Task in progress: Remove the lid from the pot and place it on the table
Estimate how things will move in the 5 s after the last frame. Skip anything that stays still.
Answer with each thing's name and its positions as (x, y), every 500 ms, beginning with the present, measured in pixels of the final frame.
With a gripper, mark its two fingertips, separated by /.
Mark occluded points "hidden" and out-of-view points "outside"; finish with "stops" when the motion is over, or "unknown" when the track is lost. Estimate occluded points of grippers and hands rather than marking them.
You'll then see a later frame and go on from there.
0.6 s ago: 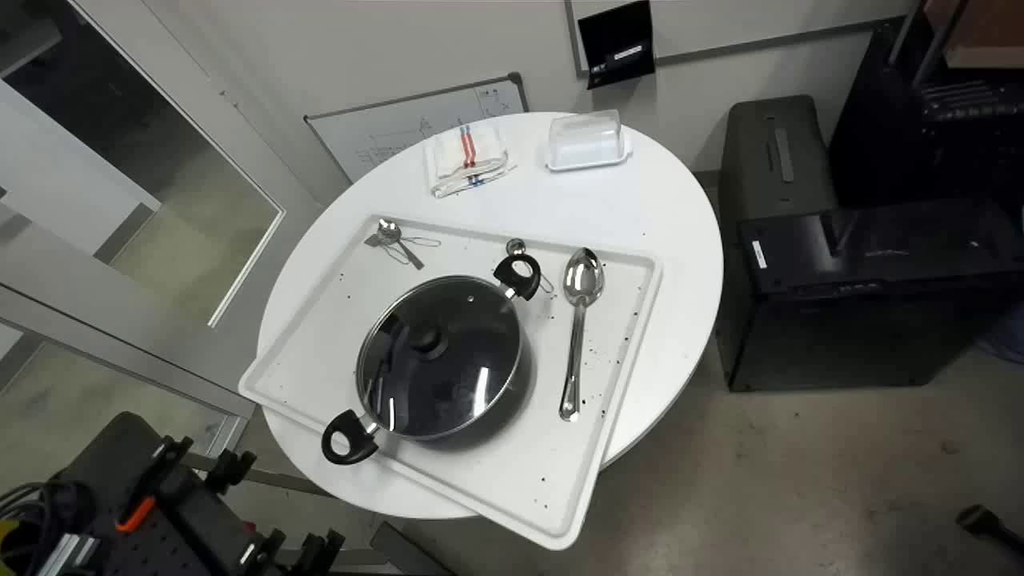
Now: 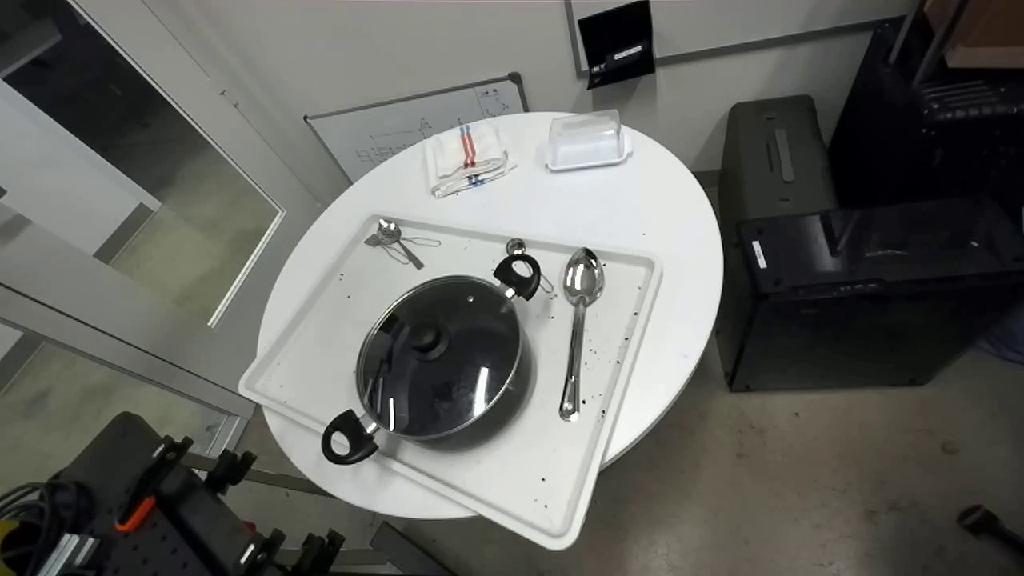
glass pot lid with black knob: (438, 357) (438, 357) (438, 357) (438, 357) (438, 357) (438, 357) (438, 357) (438, 357) (436, 351) (433, 345) (425, 334)
gripper: outside (1, 166)/outside (175, 216)/(125, 192) (301, 264)/(255, 239) (373, 300)/(334, 272) (422, 337)/(389, 306) (441, 352)/(408, 321) (444, 351)/(412, 322) (440, 346)/(423, 330) (439, 345)/(422, 329) (427, 321)/(409, 306)

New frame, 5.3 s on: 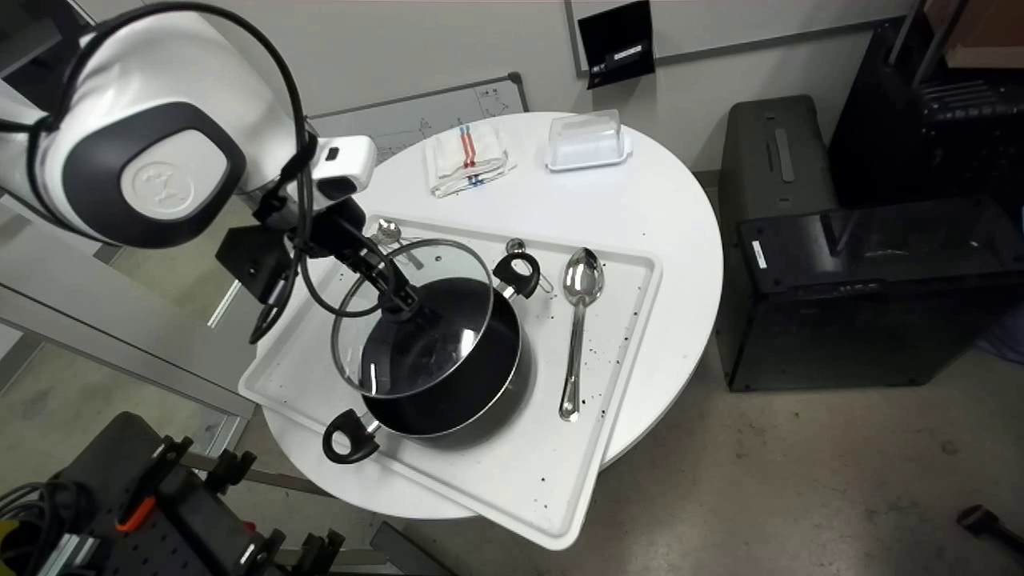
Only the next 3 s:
glass pot lid with black knob: (413, 318) (379, 302) (344, 293) (348, 301) (352, 309) (364, 319) (366, 321)
gripper: (413, 306)/(394, 294) (377, 285)/(357, 281) (343, 274)/(323, 277) (334, 274)/(315, 280) (350, 292)/(331, 297) (365, 303)/(346, 308) (369, 303)/(348, 309)

